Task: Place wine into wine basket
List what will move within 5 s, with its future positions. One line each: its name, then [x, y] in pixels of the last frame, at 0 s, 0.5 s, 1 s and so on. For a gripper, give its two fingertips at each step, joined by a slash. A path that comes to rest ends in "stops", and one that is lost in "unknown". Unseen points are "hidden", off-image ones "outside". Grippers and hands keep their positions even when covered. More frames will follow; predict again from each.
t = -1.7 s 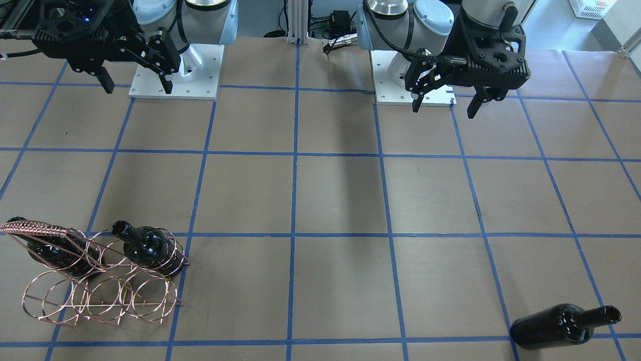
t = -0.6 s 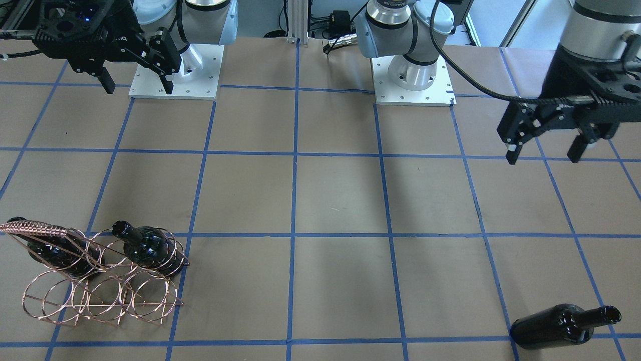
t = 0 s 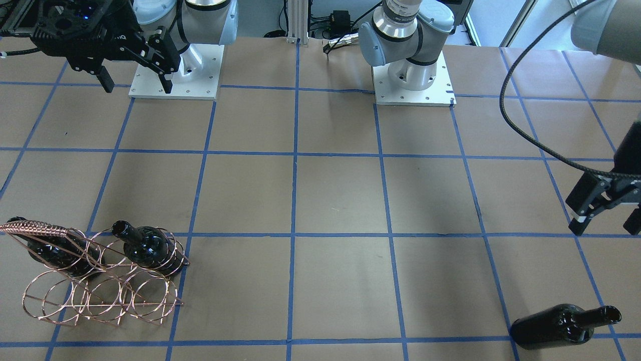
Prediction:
dark wine bottle: [559, 326] [559, 326] [559, 326] [559, 326] [559, 326] [559, 326] [558, 326] [557, 325] [539, 313] [507, 297] [435, 270]
robot's left gripper: [627, 232]/[576, 233] [619, 272]/[575, 274] [611, 290]/[568, 292] [608, 303]/[564, 304] [621, 315]/[577, 316] [617, 319]/[576, 320] [609, 321]/[580, 321] [601, 320]/[584, 321] [604, 316]/[587, 316] [547, 290]/[530, 290] [464, 254]/[446, 255]

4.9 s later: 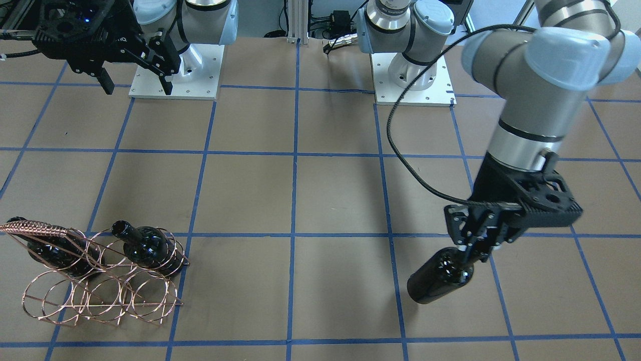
dark wine bottle: [444, 273] [369, 247] [313, 226] [303, 219] [306, 216] [309, 213] [311, 210] stops
robot's left gripper: [478, 259]/[460, 260] [369, 224]/[351, 225] [326, 209]/[309, 209] [317, 201]/[300, 200] [319, 199]/[303, 199] [322, 197]/[307, 197] [324, 194]/[308, 194] [323, 195]/[307, 195] [322, 196]/[306, 196] [322, 196]/[306, 196] [335, 193]/[295, 192]

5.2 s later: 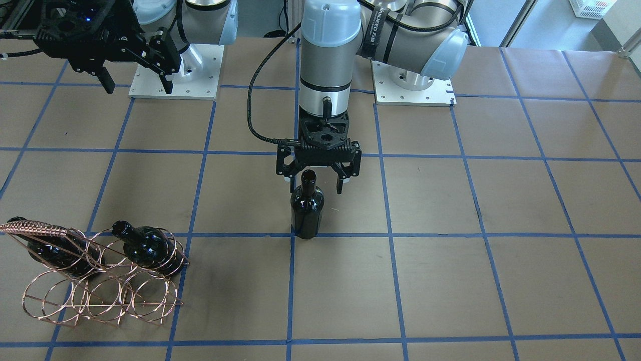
dark wine bottle: [307, 208] [307, 208] [307, 208] [307, 208] [307, 208] [307, 208] [307, 208] [306, 208] [305, 208] [292, 199] [276, 188]
robot's left gripper: [336, 191]/[294, 190] [362, 174]/[313, 173] [460, 141]/[408, 139] [497, 122]/[444, 119] [493, 124]/[442, 120] [487, 129]/[436, 125] [486, 128]/[436, 124] stops
robot's right gripper: [167, 91]/[112, 90] [168, 93]/[113, 91] [191, 112]/[139, 106] [260, 135]/[210, 129] [310, 161]/[261, 153] [318, 172]/[271, 164] [319, 182]/[274, 174] [321, 190]/[280, 183] [318, 188]/[287, 184] [310, 186]/[294, 185] [290, 164]/[273, 163]

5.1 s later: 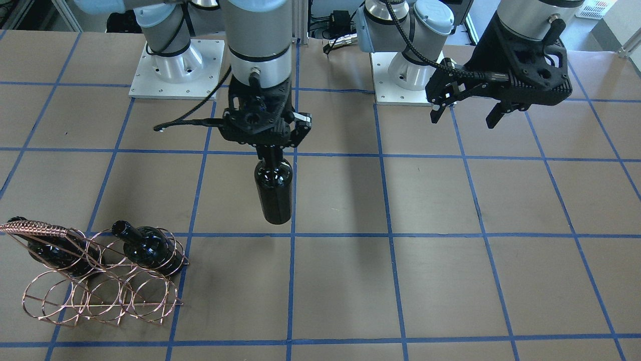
dark wine bottle: [273, 187] [207, 184] [140, 182] [83, 186] [69, 219] [74, 223] [79, 228] [84, 233] [89, 238] [92, 240] [94, 241]
robot's right gripper: [280, 158]/[263, 157] [195, 117]/[176, 116] [111, 110]/[89, 110] [64, 145]/[39, 145] [48, 181]/[23, 182] [51, 192]/[27, 193] [56, 195]/[33, 197] [58, 201]/[34, 204] [68, 210]/[46, 213] [72, 228]/[52, 231] [75, 229]/[53, 233]

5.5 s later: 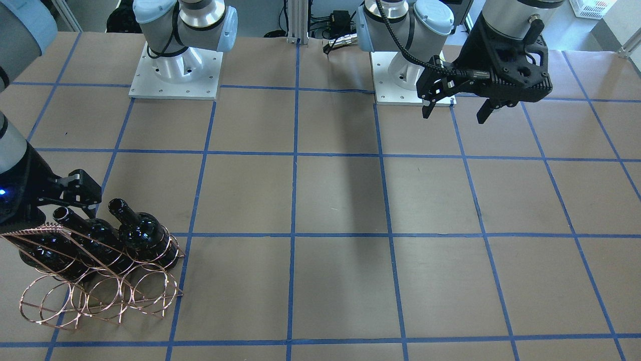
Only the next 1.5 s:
robot's right gripper: [87, 213]/[25, 224] [85, 142]/[19, 150] [124, 92]/[60, 94] [183, 97]/[124, 95]

